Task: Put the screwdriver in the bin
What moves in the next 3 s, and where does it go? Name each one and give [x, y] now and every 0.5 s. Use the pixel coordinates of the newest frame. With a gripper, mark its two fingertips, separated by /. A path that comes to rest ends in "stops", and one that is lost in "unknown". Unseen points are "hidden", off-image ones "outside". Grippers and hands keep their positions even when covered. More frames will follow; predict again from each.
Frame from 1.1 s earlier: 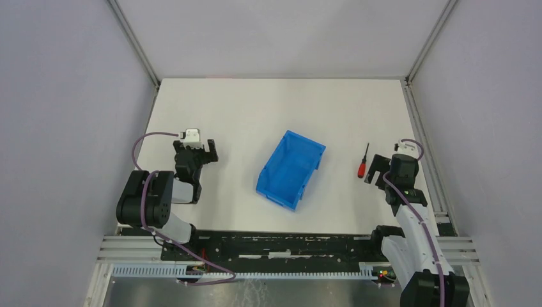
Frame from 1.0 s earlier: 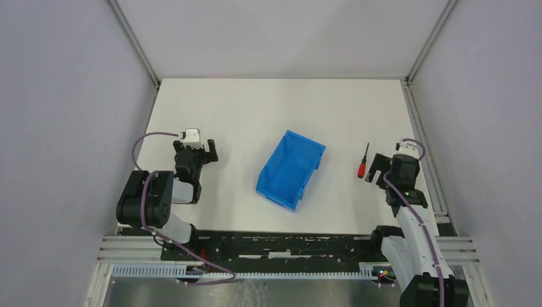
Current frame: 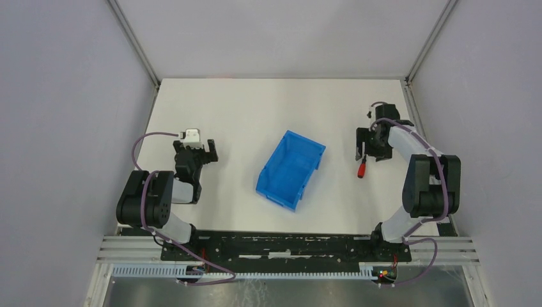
red-handled screwdriver: [363, 163] [357, 150] [350, 134] [314, 145] [298, 169] [286, 174] [280, 170]
right gripper: [357, 159]/[373, 159] [352, 153]/[365, 152] [347, 138]/[355, 137] [311, 152]/[318, 151] [294, 173]/[302, 174] [291, 157]/[303, 160] [337, 142]/[351, 145]

